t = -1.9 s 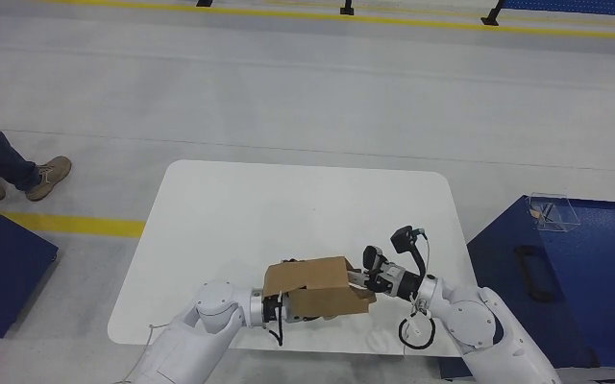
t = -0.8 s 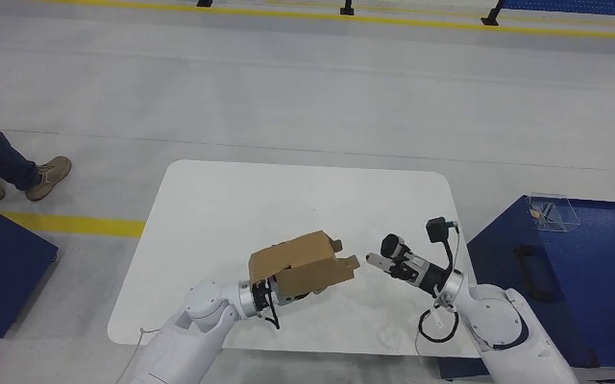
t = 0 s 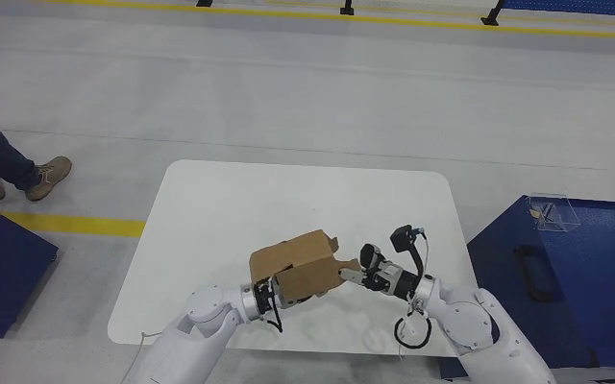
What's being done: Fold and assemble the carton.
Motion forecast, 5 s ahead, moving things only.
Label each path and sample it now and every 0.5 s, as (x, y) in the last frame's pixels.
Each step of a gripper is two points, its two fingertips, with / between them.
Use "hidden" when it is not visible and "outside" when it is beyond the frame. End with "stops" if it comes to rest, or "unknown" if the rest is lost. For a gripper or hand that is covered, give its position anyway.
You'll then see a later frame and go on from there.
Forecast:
left gripper: (320, 259)/(326, 276) (321, 263)/(327, 279) (322, 265)/(328, 281) (324, 267)/(330, 283) (320, 264)/(326, 280) (320, 262)/(325, 278) (319, 262)/(324, 278) (319, 262)/(324, 278) (321, 262)/(326, 278) (324, 267)/(329, 283) (327, 270)/(331, 286)
right gripper: (340, 271)/(339, 275) (339, 268)/(338, 271) (336, 267)/(335, 271) (355, 231)/(354, 235) (332, 248)/(332, 252) (331, 257)/(330, 261) (336, 254)/(335, 257) (344, 249)/(344, 253) (343, 269)/(342, 273) (343, 265)/(342, 269) (342, 263)/(341, 267)

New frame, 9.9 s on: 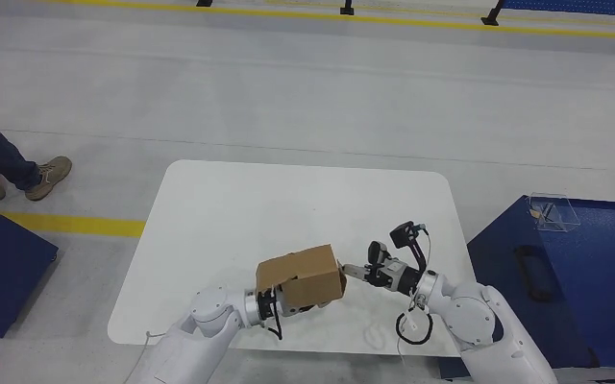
brown cardboard carton: (305, 276) (305, 277) (305, 278) (304, 277) (302, 276) (302, 277) (303, 276) (306, 271) (308, 267) (307, 285) (319, 287)
left gripper: (324, 271)/(328, 287) (325, 272)/(328, 288) (325, 272)/(329, 289) (324, 272)/(328, 288) (322, 271)/(326, 287) (322, 273)/(326, 289) (319, 271)/(324, 285) (314, 266)/(322, 277) (309, 261)/(320, 269) (307, 279)/(317, 286) (320, 282)/(328, 289)
right gripper: (343, 266)/(342, 270) (340, 267)/(339, 271) (337, 268)/(336, 271) (337, 268)/(336, 272) (338, 270)/(337, 273) (340, 266)/(339, 270) (346, 256)/(345, 260) (355, 243)/(354, 247) (364, 229)/(363, 233) stops

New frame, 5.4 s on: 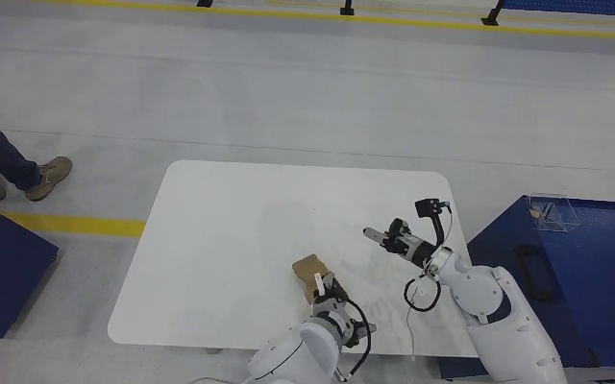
left gripper: (328, 276)/(332, 279) (324, 254)/(327, 256) (340, 257)/(343, 260) (336, 256)/(338, 259) (306, 293)/(308, 296) (315, 294)/(317, 297) (319, 292)/(321, 295) (323, 288)/(325, 290) (320, 281)/(322, 284) (317, 274)/(319, 277) (317, 272)/(319, 274)
right gripper: (364, 229)/(363, 233) (364, 229)/(363, 233) (364, 229)/(363, 233) (354, 246)/(354, 249) (340, 273)/(340, 276) (333, 282)/(333, 285) (329, 279)/(329, 282) (333, 269)/(333, 272) (351, 269)/(351, 272) (345, 290)/(345, 293) (337, 288)/(337, 291)

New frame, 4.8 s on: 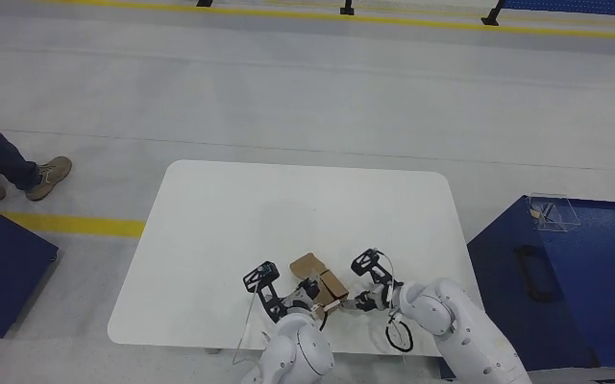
brown cardboard carton: (321, 285) (308, 276) (307, 276) (307, 276) (306, 275) (306, 274) (306, 272) (309, 272) (315, 273) stops
left gripper: (315, 270)/(317, 273) (310, 267)/(313, 269) (298, 253)/(301, 255) (292, 256)/(295, 258) (287, 259)/(289, 261) (280, 256)/(283, 258) (274, 253)/(276, 255) (284, 252)/(286, 254) (317, 260)/(318, 262) (330, 267)/(332, 270) (324, 264)/(325, 267)
right gripper: (341, 302)/(341, 305) (333, 278)/(333, 281) (335, 270)/(335, 273) (336, 267)/(336, 270) stops

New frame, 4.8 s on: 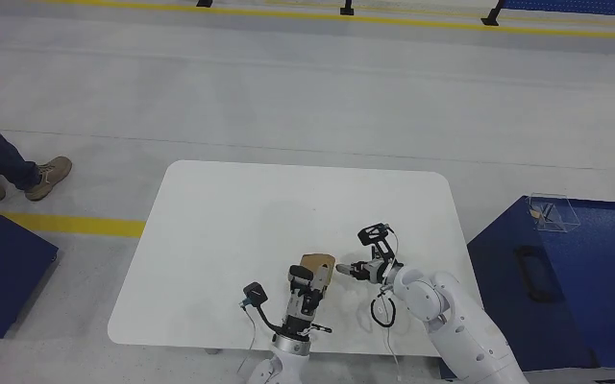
left gripper: (324, 265)/(326, 268) (323, 262)/(325, 265) (322, 258)/(324, 261) (320, 256)/(322, 259) (316, 256)/(318, 259) (313, 258)/(315, 260) (311, 261)/(313, 263) (308, 265)/(310, 267) stops
right gripper: (336, 266)/(336, 269) (340, 263)/(340, 266) (344, 260)/(343, 263) (339, 259)/(339, 262) (323, 262)/(323, 265) (319, 257)/(319, 260) (320, 253)/(319, 256) stops

